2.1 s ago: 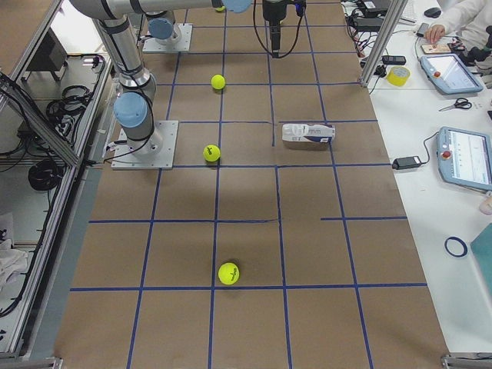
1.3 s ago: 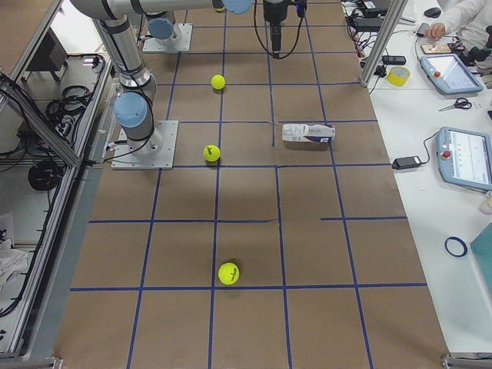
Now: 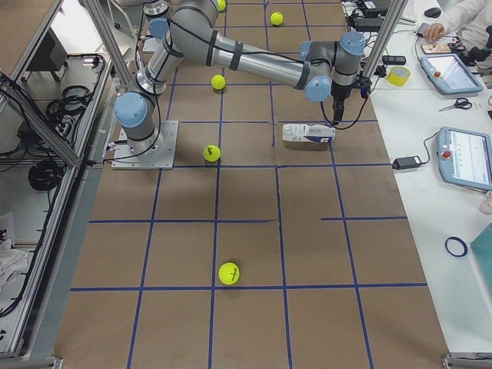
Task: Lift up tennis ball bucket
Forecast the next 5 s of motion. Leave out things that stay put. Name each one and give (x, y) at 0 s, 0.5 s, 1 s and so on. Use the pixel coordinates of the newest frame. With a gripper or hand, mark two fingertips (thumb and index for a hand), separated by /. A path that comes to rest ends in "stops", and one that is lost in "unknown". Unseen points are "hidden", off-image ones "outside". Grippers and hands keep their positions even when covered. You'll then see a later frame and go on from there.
clear tennis ball can with white label: (308, 133) (308, 133) (308, 131) (308, 129) (305, 119) (300, 106) (295, 93) (291, 82) (287, 76) (282, 73) (280, 71)
human hand on the left: (426, 35)/(427, 40) (421, 39)/(416, 43) (420, 40)/(414, 44) (420, 41)/(414, 44) (420, 39)/(413, 43) (419, 36)/(413, 39) (419, 34)/(413, 37) (421, 35)/(419, 40) (430, 30)/(430, 36) (448, 18)/(447, 24) (452, 18)/(450, 22)
robot's right gripper: (336, 109)/(335, 124) (331, 124)/(331, 138) (326, 130)/(326, 144) (326, 131)/(327, 143) (321, 109)/(324, 119) (306, 91)/(314, 99) (297, 82)/(309, 86) (286, 70)/(299, 69) (278, 68)/(290, 66) (272, 64)/(285, 62) (270, 62)/(282, 61)

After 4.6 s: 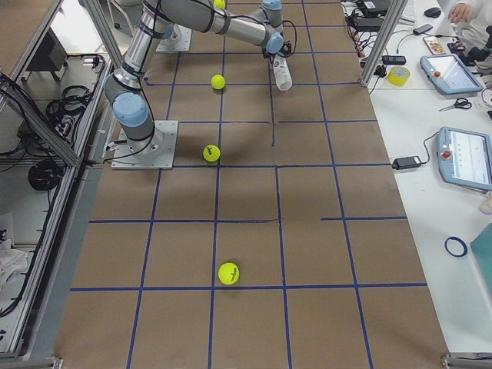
clear tennis ball can with white label: (281, 72) (280, 71) (279, 70) (278, 68) (278, 68) (278, 68) (278, 68) (278, 67) (278, 63) (279, 59) (284, 53)
robot's left gripper: outside outside outside outside (276, 18)/(280, 18) (280, 39)/(283, 37) (274, 52)/(278, 48) (275, 54)/(280, 49) (277, 54)/(279, 52) (281, 41)/(281, 41) (288, 30)/(288, 30)
robot's right gripper: (272, 64)/(284, 62) (269, 62)/(282, 60) (270, 54)/(287, 52) (282, 53)/(300, 53) (285, 45)/(303, 50) (263, 37)/(280, 50) (262, 36)/(271, 52) (261, 32)/(265, 48) (269, 38)/(273, 53) stops

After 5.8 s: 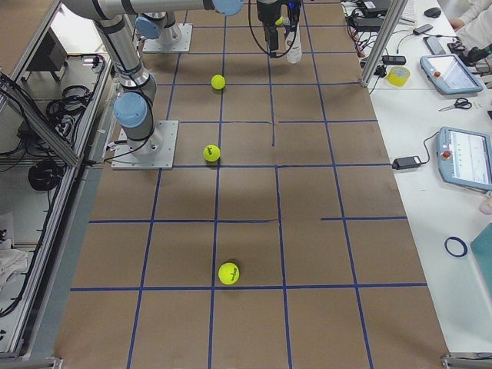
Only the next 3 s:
robot's left gripper: (294, 31)/(294, 31) (294, 35)/(294, 35) (293, 34)/(295, 41) (295, 19)/(298, 30) outside/(277, 8) outside/(256, 1) outside

